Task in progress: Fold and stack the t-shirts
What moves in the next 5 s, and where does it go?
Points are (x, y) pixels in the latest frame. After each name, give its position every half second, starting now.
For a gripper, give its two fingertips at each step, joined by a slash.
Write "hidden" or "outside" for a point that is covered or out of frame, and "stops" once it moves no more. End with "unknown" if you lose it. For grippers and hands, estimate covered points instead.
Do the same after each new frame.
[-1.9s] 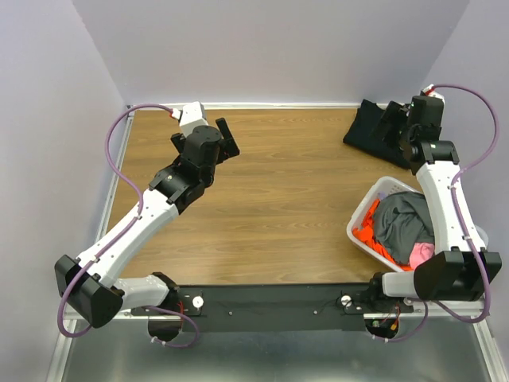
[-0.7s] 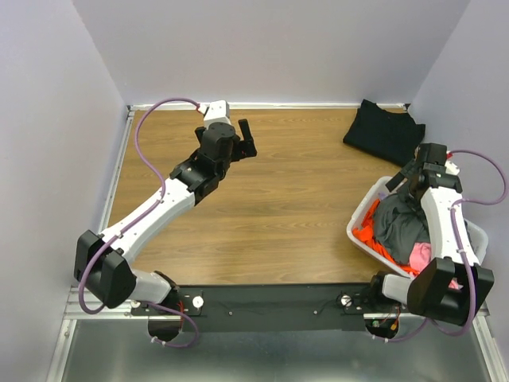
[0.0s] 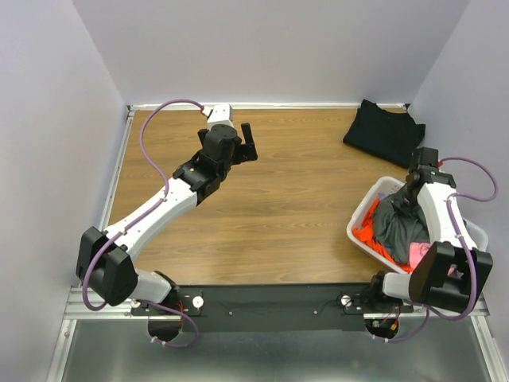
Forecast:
gray t-shirt: (410, 224) (413, 194) (349, 148) (248, 115) (258, 193) (258, 193) (258, 193) (258, 193) (244, 163) (231, 137) (234, 145)
robot's left gripper: (225, 146)/(252, 143) (230, 135)/(258, 132) (204, 117)/(232, 110) (164, 122)/(192, 109) (190, 171)/(215, 162) (193, 191)/(216, 182) (192, 205)/(212, 196) (208, 201)/(208, 201) (203, 136)/(203, 136) (161, 95)/(161, 95) (173, 106)/(187, 100)
robot's right gripper: (399, 212)/(399, 212) (433, 150)/(433, 150) (343, 79)/(343, 79) (289, 81)/(289, 81) (322, 165)/(344, 173) (294, 185)/(314, 187) (287, 181)/(305, 181) (294, 182)/(295, 182) (310, 150)/(310, 150) (352, 107)/(352, 107) (339, 128)/(339, 128)

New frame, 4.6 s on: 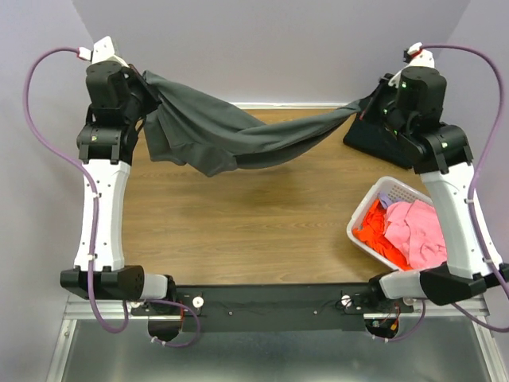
gray t-shirt: (229, 132) (235, 149) (241, 166) (243, 174) (243, 174) (243, 172) (249, 149) (253, 127) (254, 99) (253, 142) (255, 121)
robot's left gripper: (154, 88)/(154, 88) (179, 121)/(195, 114) (208, 189)/(224, 185) (204, 210)/(215, 206) (206, 215)/(216, 211) (212, 203)/(212, 203) (173, 78)/(173, 78) (167, 62)/(167, 62) (103, 21)/(103, 21) (172, 29)/(172, 29) (161, 46)/(161, 46)
robot's right gripper: (363, 101)/(363, 101) (331, 145)/(331, 145) (321, 159)/(321, 159) (318, 160)/(318, 160) (319, 163)/(319, 163) (322, 159)/(322, 159) (350, 106)/(350, 106) (364, 90)/(364, 90) (402, 49)/(402, 49) (353, 79)/(353, 79) (363, 75)/(363, 75)

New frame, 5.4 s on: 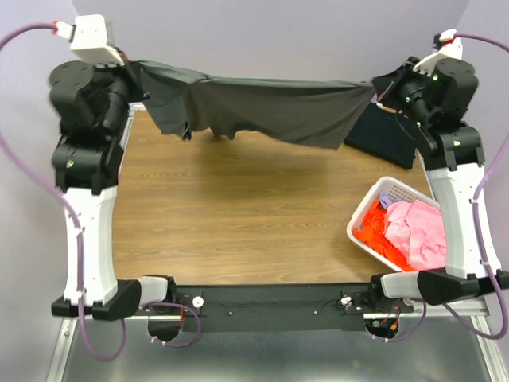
gray t-shirt: (254, 106) (256, 143) (258, 180) (252, 180) (250, 176) (249, 170) (249, 165) stops
robot's left gripper: (135, 61)/(135, 61) (135, 42)/(135, 42) (187, 84)/(205, 85) (184, 115)/(209, 111) (187, 174)/(210, 168) (191, 181)/(213, 176) (195, 165)/(217, 160) (187, 146)/(211, 141) (180, 204)/(202, 192) (187, 214)/(201, 205) (196, 200)/(196, 200)
robot's right gripper: (377, 78)/(377, 78) (383, 74)/(383, 74) (334, 110)/(339, 112) (316, 124)/(333, 128) (286, 162)/(301, 164) (287, 173)/(302, 175) (284, 163)/(299, 166) (285, 160)/(301, 162) (289, 164)/(305, 167) (291, 171)/(307, 173) (293, 172)/(309, 175)

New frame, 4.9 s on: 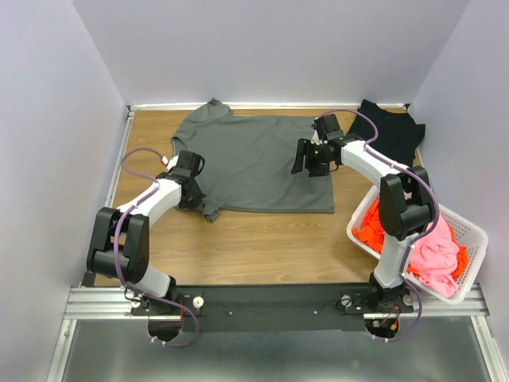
robot's left gripper: (196, 202)/(196, 202) (203, 170)/(206, 169) (191, 173)/(202, 170) (202, 175)/(210, 171) (202, 174)/(210, 171) (205, 180)/(211, 178) (206, 175)/(206, 175) (200, 174)/(200, 174) (197, 190)/(197, 190) (196, 197)/(196, 197) (194, 206)/(194, 206)
robot's right gripper: (292, 172)/(308, 175) (294, 173)/(310, 176) (295, 174)/(311, 177) (295, 175)/(311, 178) (295, 175)/(311, 178) (295, 175)/(311, 178) (299, 176)/(316, 179) (322, 194)/(339, 198) (328, 205)/(338, 207) (330, 212)/(337, 214) (333, 212)/(333, 212)

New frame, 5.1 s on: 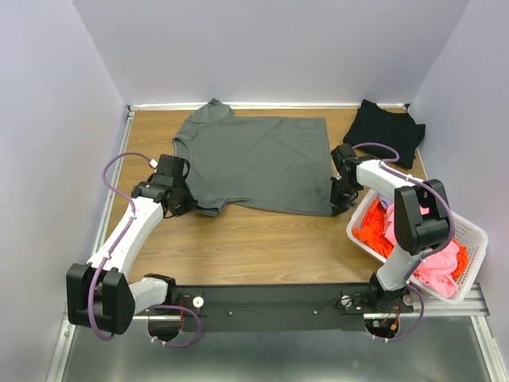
robot's left gripper: (194, 208)/(194, 208) (194, 210)/(194, 210) (197, 183)/(197, 183) (196, 157)/(196, 157) (197, 147)/(197, 147) (197, 143)/(197, 143) (189, 132)/(208, 122) (179, 183)/(199, 175) (172, 185)/(189, 178) (174, 186)/(187, 181) (181, 186)/(181, 186)
robot's right gripper: (335, 214)/(335, 214) (338, 216)/(338, 216) (335, 194)/(335, 194) (335, 183)/(335, 183) (334, 172)/(334, 172) (334, 170)/(334, 170) (325, 158)/(338, 161) (327, 174)/(341, 178) (326, 182)/(340, 186) (328, 186)/(340, 190) (329, 187)/(340, 191)

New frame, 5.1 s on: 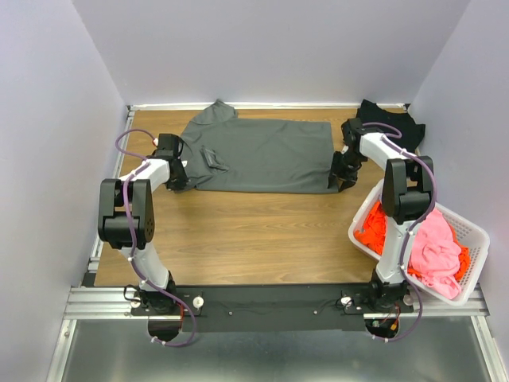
gray t-shirt: (254, 152) (254, 152) (254, 152) (254, 152) (255, 152) (256, 151) (255, 153) (254, 153) (254, 154) (252, 159) (251, 163)
robot's left gripper: (181, 187)/(181, 187) (174, 187)/(180, 185) (171, 187)/(179, 184) (175, 186)/(176, 186) (175, 183)/(175, 183) (174, 165)/(174, 165) (160, 172)/(171, 170) (168, 183)/(177, 180) (170, 185)/(170, 185) (164, 195)/(164, 195) (154, 178)/(167, 174)
robot's right gripper: (329, 187)/(340, 190) (329, 187)/(340, 191) (329, 188)/(340, 192) (330, 189)/(339, 192) (335, 192)/(335, 192) (336, 192)/(336, 192) (336, 192)/(336, 192) (336, 192)/(336, 192) (336, 192)/(336, 192) (339, 197)/(339, 197) (335, 191)/(346, 194)

